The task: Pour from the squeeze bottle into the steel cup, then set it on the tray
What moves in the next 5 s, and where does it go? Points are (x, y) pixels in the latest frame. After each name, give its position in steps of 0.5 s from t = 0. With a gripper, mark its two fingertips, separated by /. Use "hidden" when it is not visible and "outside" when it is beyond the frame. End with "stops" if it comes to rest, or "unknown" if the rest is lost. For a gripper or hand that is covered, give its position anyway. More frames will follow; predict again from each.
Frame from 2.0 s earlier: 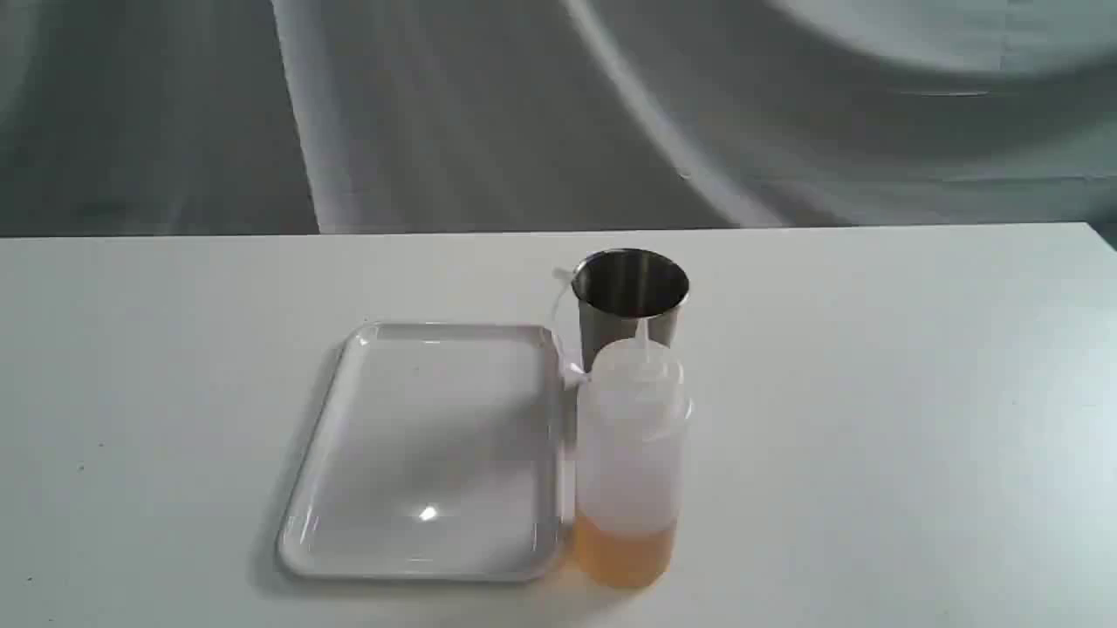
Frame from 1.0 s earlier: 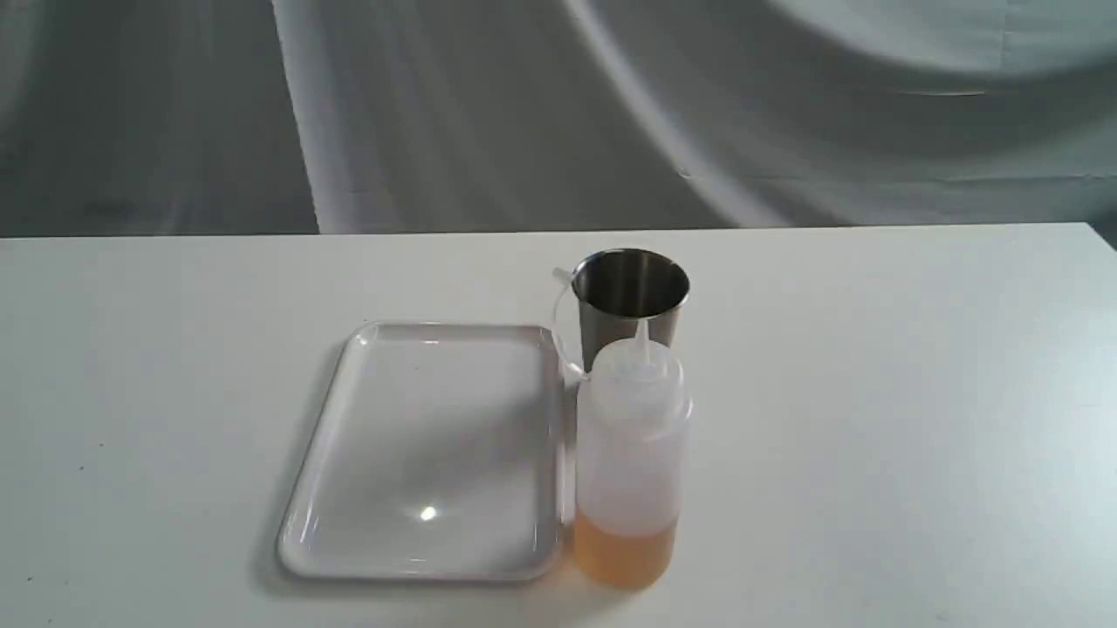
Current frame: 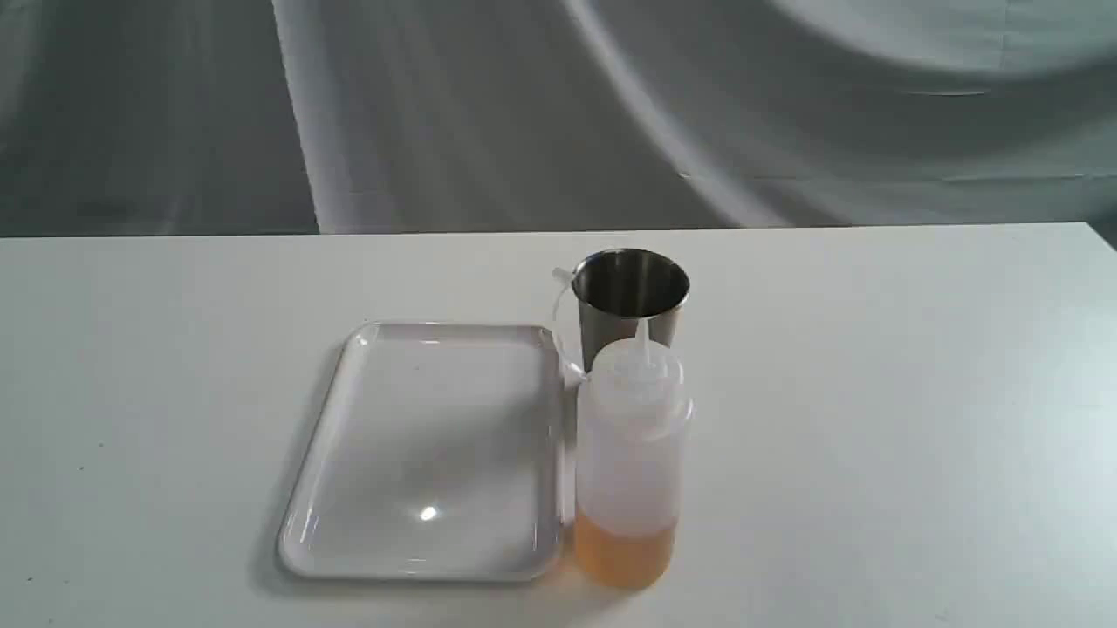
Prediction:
robot's right gripper: outside outside outside outside (924, 267)/(924, 267) (808, 355)/(808, 355) (699, 465)/(699, 465) (698, 517)/(698, 517) (698, 528)/(698, 528) (698, 534)/(698, 534) (607, 582)/(749, 503)

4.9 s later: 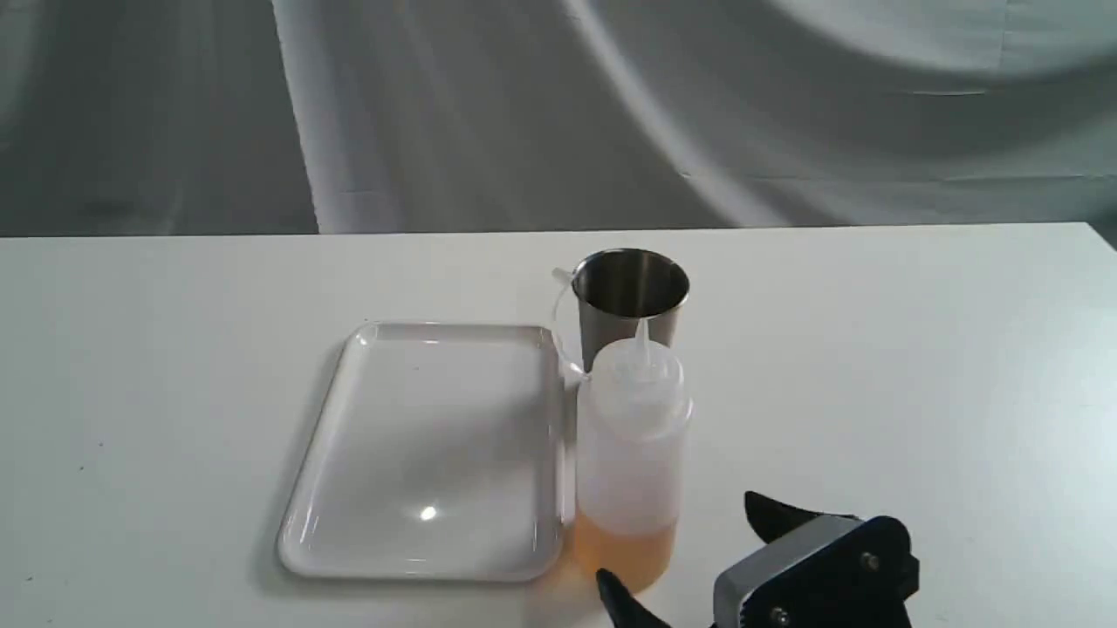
translucent squeeze bottle with amber liquid: (630, 461) (630, 461) (630, 461) (630, 461) (630, 461) (630, 461) (631, 459) (635, 457) (649, 406) (710, 310) (829, 233)
robot's right gripper: (615, 578)/(742, 507) (597, 558)/(741, 481) (588, 495)/(730, 424) (577, 482)/(716, 416) (572, 471)/(706, 406) (559, 477)/(683, 408) (566, 480)/(686, 413) (576, 476)/(655, 427) (574, 466)/(653, 411) (624, 347)/(717, 292) (758, 272)/(871, 229)

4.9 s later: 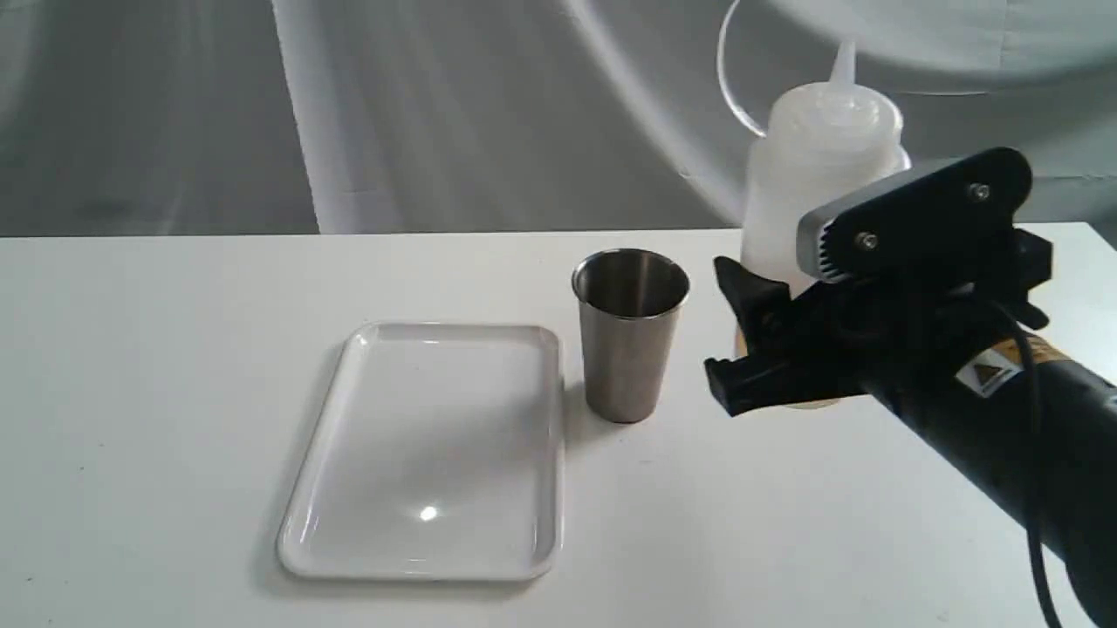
translucent squeeze bottle with amber liquid: (815, 239) (887, 211) (866, 195) (881, 167) (875, 171) (867, 166) (850, 148) (826, 128) (819, 119) stops
robot's right gripper: (722, 273)/(831, 226) (815, 246)/(926, 196) (822, 232)/(908, 168) (848, 212)/(919, 136) (850, 209)/(921, 135) (848, 229)/(889, 147) (845, 168)/(871, 80) (822, 159)/(838, 72) (817, 143)/(826, 56) stops

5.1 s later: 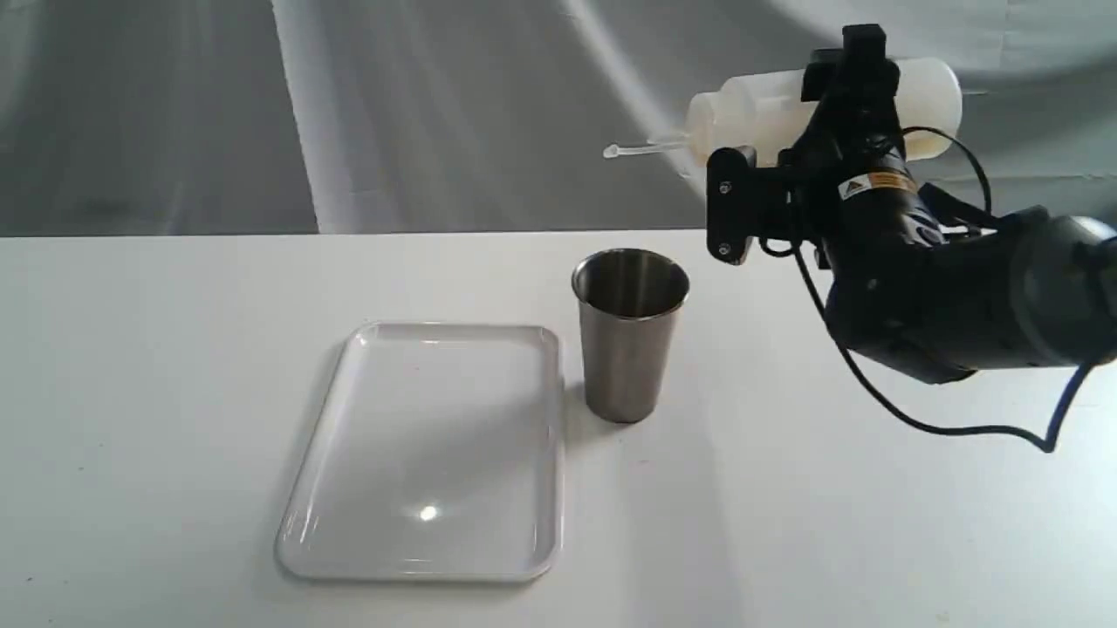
translucent squeeze bottle with amber liquid: (822, 115) (819, 103) (806, 100) (800, 99) (800, 98) (792, 98) (826, 98) (872, 77) (900, 17) (881, 0) (771, 0)
robot's right gripper: (819, 141)/(827, 55) (810, 126)/(810, 41) (810, 117)/(804, 34) (807, 114)/(796, 34) (801, 111)/(786, 34) (796, 109)/(778, 33) (832, 120)/(828, 38) (843, 100)/(909, 22) (830, 21)/outside outside outside

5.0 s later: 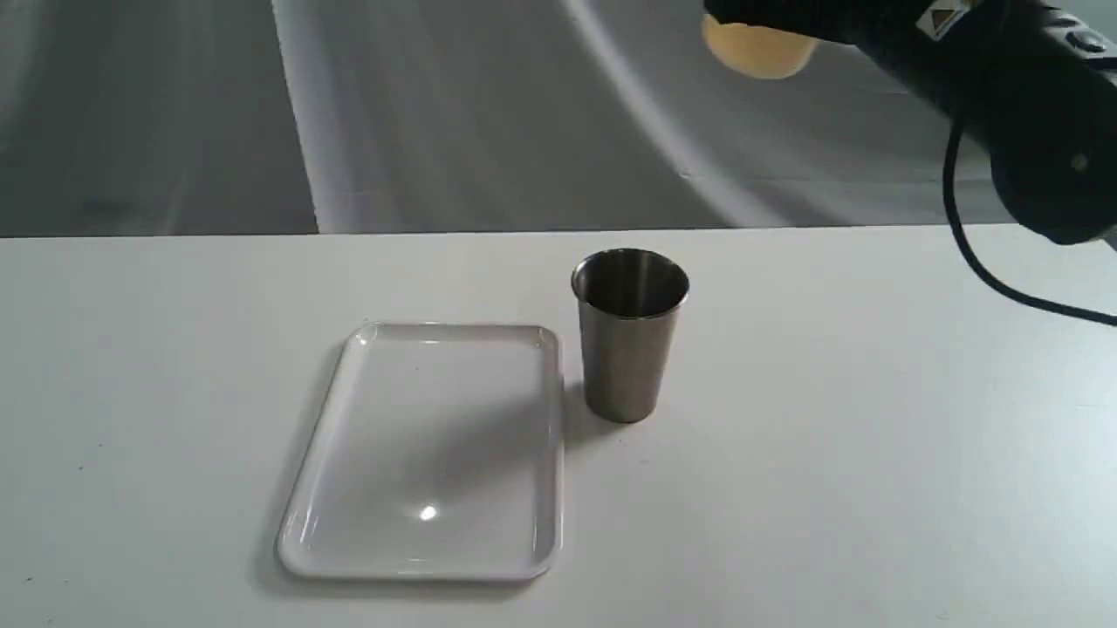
translucent squeeze bottle with amber liquid: (771, 0) (707, 0) (572, 0) (479, 95) (446, 193) (428, 274) (427, 316) (431, 349) (431, 366) (433, 372) (437, 390)
robot's right gripper: outside outside outside (388, 115)/(484, 84) (380, 212)/(468, 180) (360, 314)/(438, 255) (364, 347)/(438, 288) (368, 382)/(439, 324) (368, 394)/(437, 333) (371, 398)/(440, 339) (379, 421)/(446, 363)

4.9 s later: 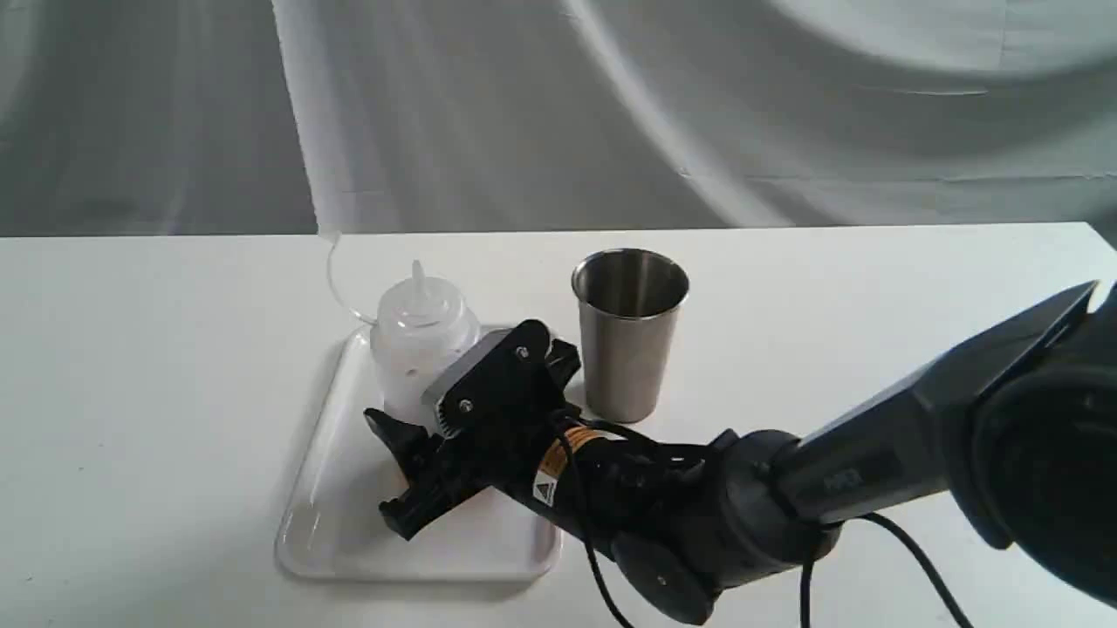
robot's right gripper: (378, 417)/(445, 359) (380, 424)/(447, 365) (380, 423)/(447, 365) (361, 432)/(460, 349) (364, 413)/(471, 346) (357, 430)/(461, 347) (392, 468)/(496, 371) (438, 464)/(550, 350) (500, 383)/(635, 270) (588, 346)/(658, 287) (709, 358)/(709, 358)

